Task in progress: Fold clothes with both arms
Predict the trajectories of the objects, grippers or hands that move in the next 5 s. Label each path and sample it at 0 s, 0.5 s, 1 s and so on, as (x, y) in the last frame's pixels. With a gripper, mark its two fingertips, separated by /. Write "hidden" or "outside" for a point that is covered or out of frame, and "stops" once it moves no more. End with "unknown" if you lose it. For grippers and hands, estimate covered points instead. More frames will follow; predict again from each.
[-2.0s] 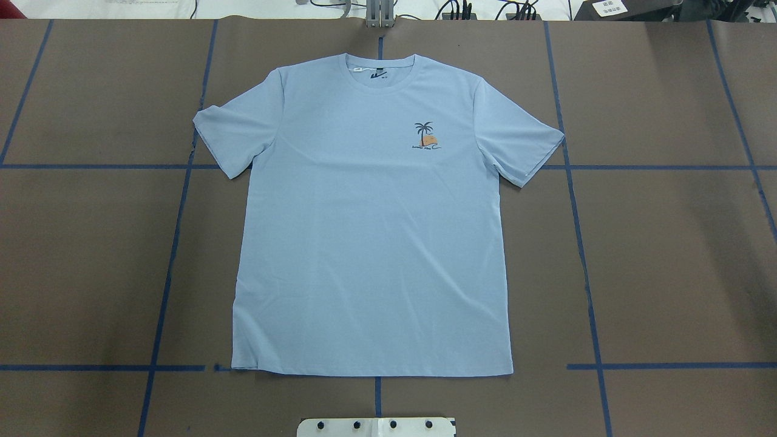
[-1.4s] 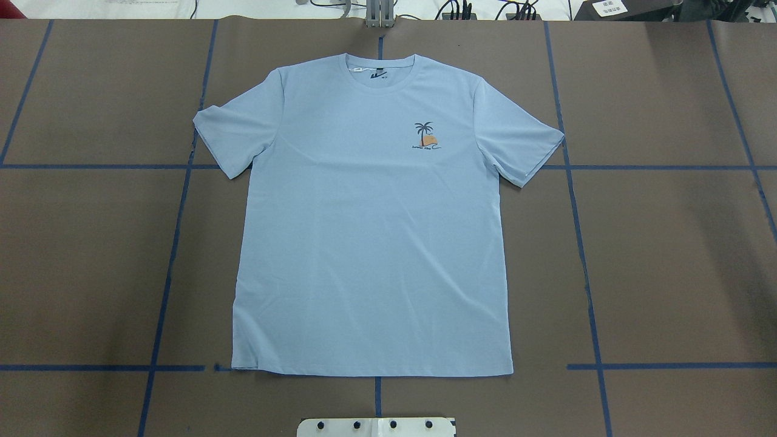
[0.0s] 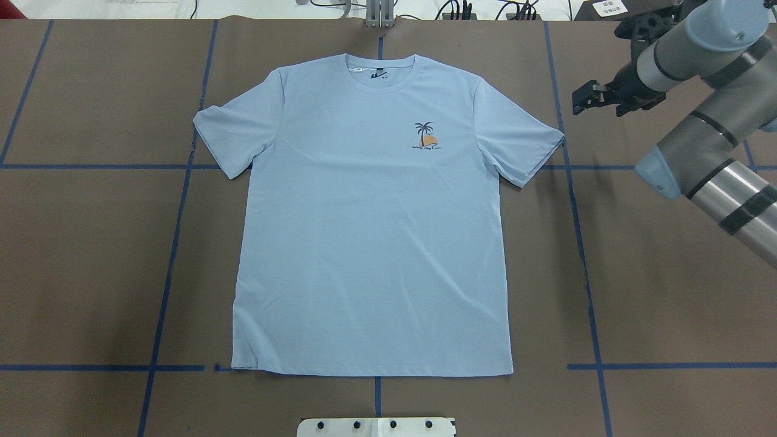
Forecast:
robot's left gripper: outside outside outside outside outside outside outside (77, 128)/(114, 127) (165, 105)/(203, 99) (185, 111)/(216, 107) (196, 116)/(214, 114)
robot's right gripper: (578, 111)/(618, 113) (540, 111)/(576, 117) (541, 124)/(563, 128) (550, 132)/(550, 132) (476, 122)/(477, 122) (417, 104)/(418, 104) (371, 102)/(391, 109) (386, 116)/(425, 135) (418, 134)/(456, 156) (419, 147)/(457, 168) (418, 148)/(456, 168)

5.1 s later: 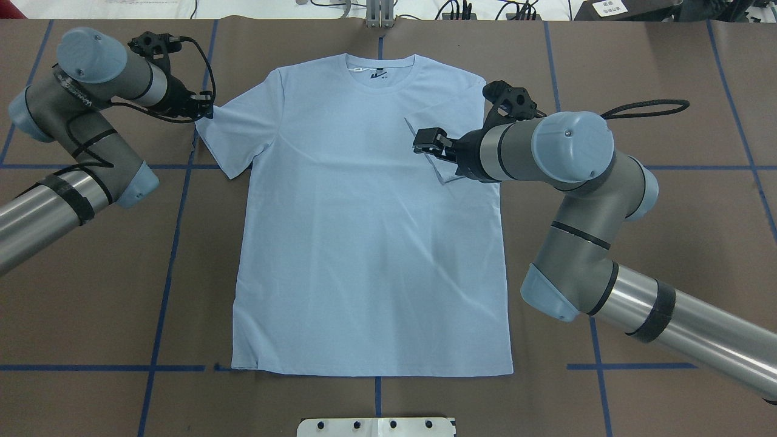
robot's left gripper: (199, 116)/(213, 114) (223, 106)/(224, 106) (280, 118)/(281, 118) (306, 112)/(308, 111) (306, 128)/(335, 114) (295, 164)/(326, 149) (294, 176)/(326, 162) stops
robot's right gripper: (418, 148)/(456, 169) (417, 149)/(455, 169) (417, 151)/(455, 171) (416, 153)/(454, 173) (424, 169)/(462, 188) (453, 246)/(496, 260) (458, 314)/(501, 338) (474, 334)/(503, 352) (485, 344)/(507, 357) (496, 350)/(519, 363) (498, 358)/(518, 369)

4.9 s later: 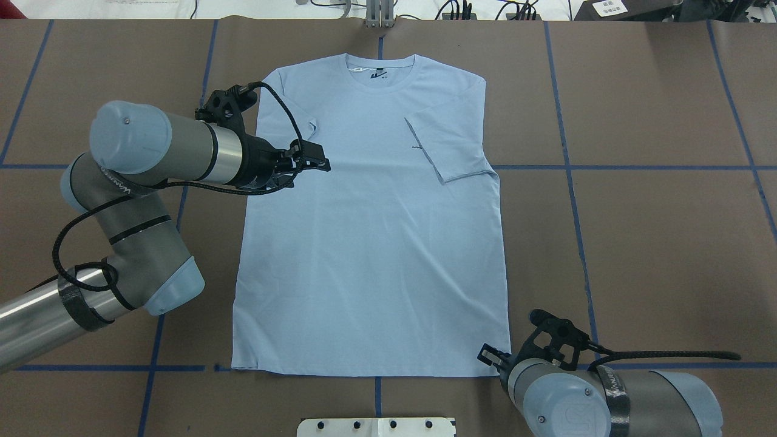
light blue T-shirt: (373, 220) (373, 220) (373, 220) (373, 220) (373, 220) (373, 220) (373, 220) (374, 223) (381, 233) (382, 212) (381, 188)
robot's left gripper: (294, 180)/(328, 165) (291, 180)/(324, 165) (285, 217)/(320, 200) (244, 315)/(281, 298) (226, 347)/(258, 333) (227, 359)/(255, 345) (232, 366)/(254, 355) (245, 361)/(246, 361) (247, 383)/(248, 382) (252, 363)/(253, 363) (254, 207)/(255, 206)
robot's right gripper: (498, 357)/(519, 369) (506, 366)/(508, 367) (501, 367)/(502, 368) (506, 360)/(507, 360) (507, 358)/(508, 359) (508, 358)/(509, 359) (508, 358)/(509, 358) (508, 357)/(509, 358) (537, 369)/(538, 370) (539, 346)/(540, 347) (516, 215)/(517, 216)

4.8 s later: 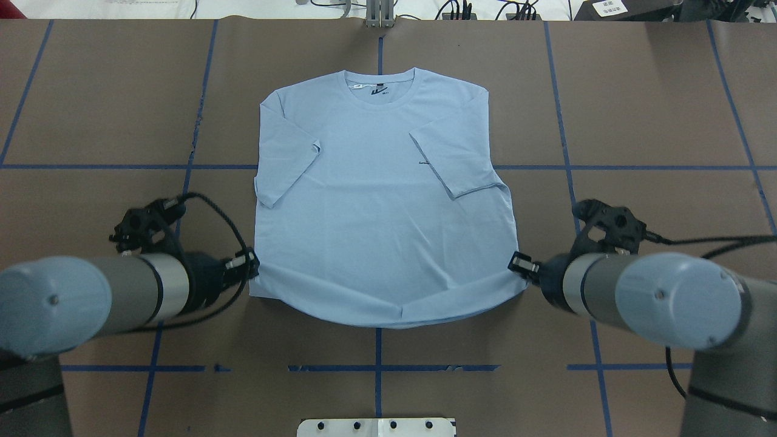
light blue T-shirt: (382, 200) (379, 170) (378, 156) (378, 153) stops
robot's left gripper: (253, 274)/(254, 273) (248, 142)/(249, 142) (252, 109)/(253, 109) (261, 104)/(261, 104) (259, 106)/(261, 105) (252, 104)/(265, 98) (252, 105)/(266, 99) (249, 108)/(265, 102) stops
robot's right gripper: (526, 277)/(527, 277) (502, 148)/(503, 148) (484, 98)/(485, 99) (483, 91)/(484, 92) (485, 89)/(485, 90) (471, 89)/(486, 95) (495, 126)/(522, 136) (505, 170)/(535, 188) (490, 188)/(519, 205) (490, 196)/(516, 211) (502, 204)/(504, 205)

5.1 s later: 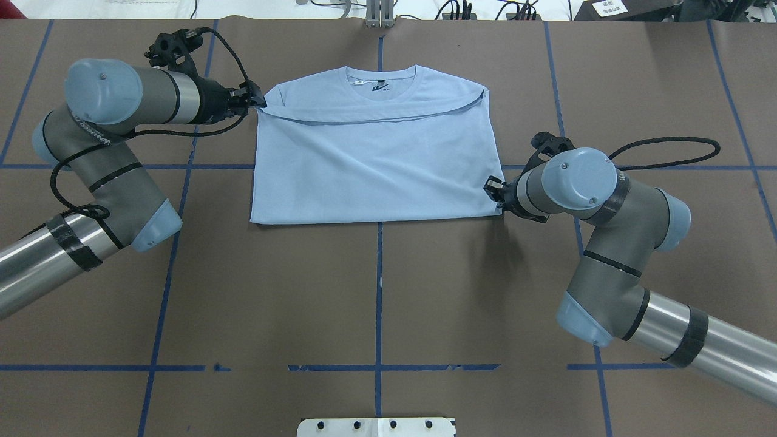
light blue T-shirt: (378, 149) (411, 196) (445, 243) (479, 289) (482, 294) (482, 294) (482, 294) (482, 294) (468, 291) (445, 285) (408, 242)
robot's left gripper: (248, 109)/(265, 101) (251, 107)/(269, 99) (260, 109)/(278, 101) (286, 137)/(305, 126) (310, 252)/(334, 236) (315, 294)/(338, 280) (313, 291)/(334, 279) (314, 288)/(333, 277) (322, 280)/(328, 276) (293, 227)/(294, 227) (294, 144)/(295, 143)
robot's right gripper: (504, 205)/(505, 205) (542, 250)/(543, 251) (581, 386)/(582, 387) outside (560, 313)/(608, 345) (551, 224)/(591, 259) (551, 221)/(590, 256) (549, 226)/(589, 260) (549, 227)/(589, 261) (547, 222)/(586, 256) (531, 204)/(568, 238)

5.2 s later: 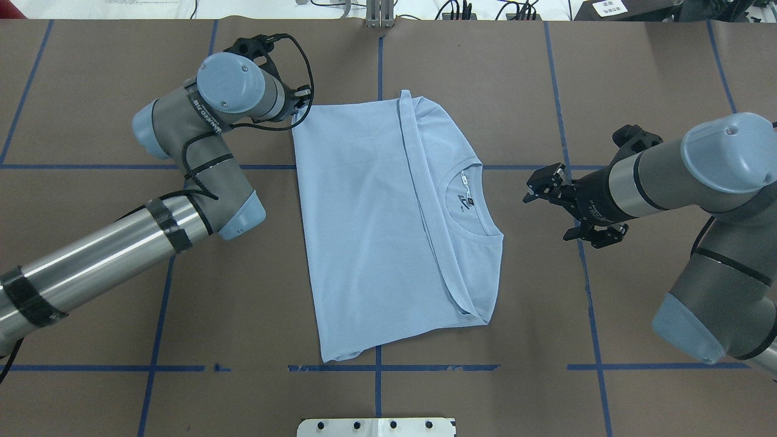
light blue T-shirt: (392, 223) (387, 213) (380, 202) stops
robot's left gripper: (293, 111)/(294, 111) (302, 91)/(302, 91) (298, 93)/(299, 92) (295, 84)/(298, 83) (303, 84)/(317, 78) (288, 99)/(302, 93) (284, 101)/(300, 95) (286, 100)/(302, 93) (286, 99)/(302, 92) (288, 99)/(304, 91) (281, 103)/(298, 96)
robot's right gripper: (527, 200)/(564, 234) (513, 200)/(550, 233) (477, 218)/(516, 248) (455, 221)/(495, 247) (431, 239)/(471, 251) (412, 262)/(446, 255) (405, 268)/(438, 255) (418, 277)/(449, 262) (439, 277)/(470, 260) (507, 268)/(538, 247) (461, 240)/(496, 219)

